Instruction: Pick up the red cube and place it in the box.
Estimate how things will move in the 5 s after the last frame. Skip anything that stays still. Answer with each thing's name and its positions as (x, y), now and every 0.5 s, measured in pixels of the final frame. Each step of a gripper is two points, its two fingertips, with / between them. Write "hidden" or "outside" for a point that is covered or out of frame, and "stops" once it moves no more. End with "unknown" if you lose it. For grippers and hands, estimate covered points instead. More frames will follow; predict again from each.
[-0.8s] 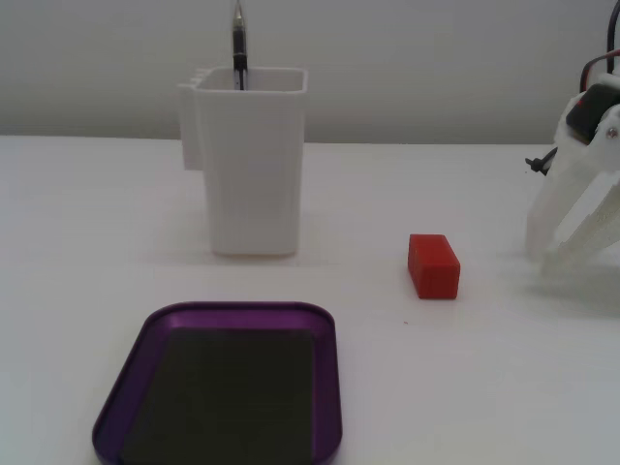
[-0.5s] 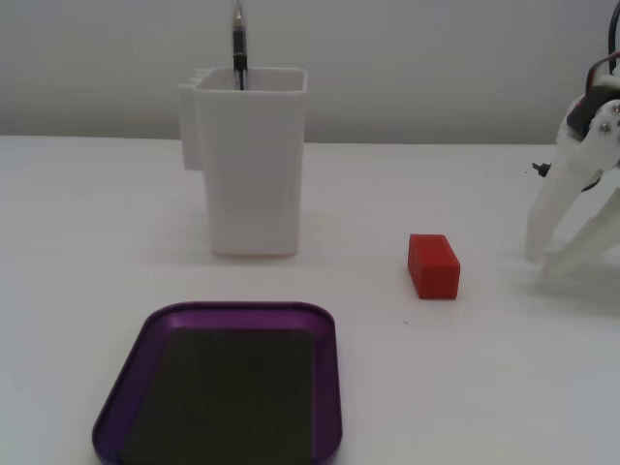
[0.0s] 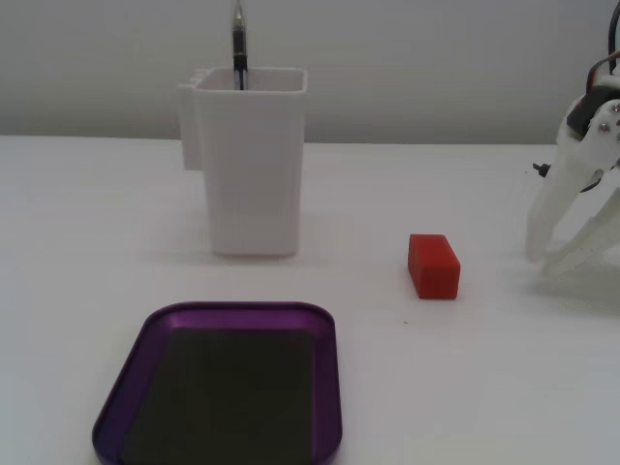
red cube: (433, 265) (433, 265) (433, 265) (433, 265) (433, 265) (433, 265) (454, 230) (505, 143) (515, 93) (359, 195) (258, 278)
gripper: (543, 268)/(542, 268) (497, 207)/(497, 207) (489, 136)/(460, 108) (466, 194)/(421, 190) (447, 230)/(399, 227) (465, 266)/(399, 265) (454, 268)/(421, 266) (472, 252)/(459, 252) (550, 68)/(540, 56) (356, 255)/(336, 247) (262, 274)/(246, 268)

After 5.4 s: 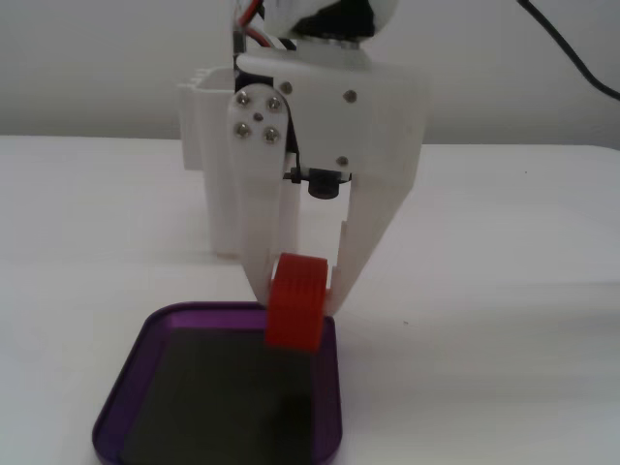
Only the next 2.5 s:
red cube: (296, 302) (307, 330) (294, 344) (286, 357) stops
gripper: (300, 305)/(284, 301) (309, 334)/(294, 330) (299, 334)/(275, 328) (300, 334)/(237, 321) (371, 135)/(297, 111) (525, 90)/(469, 67)

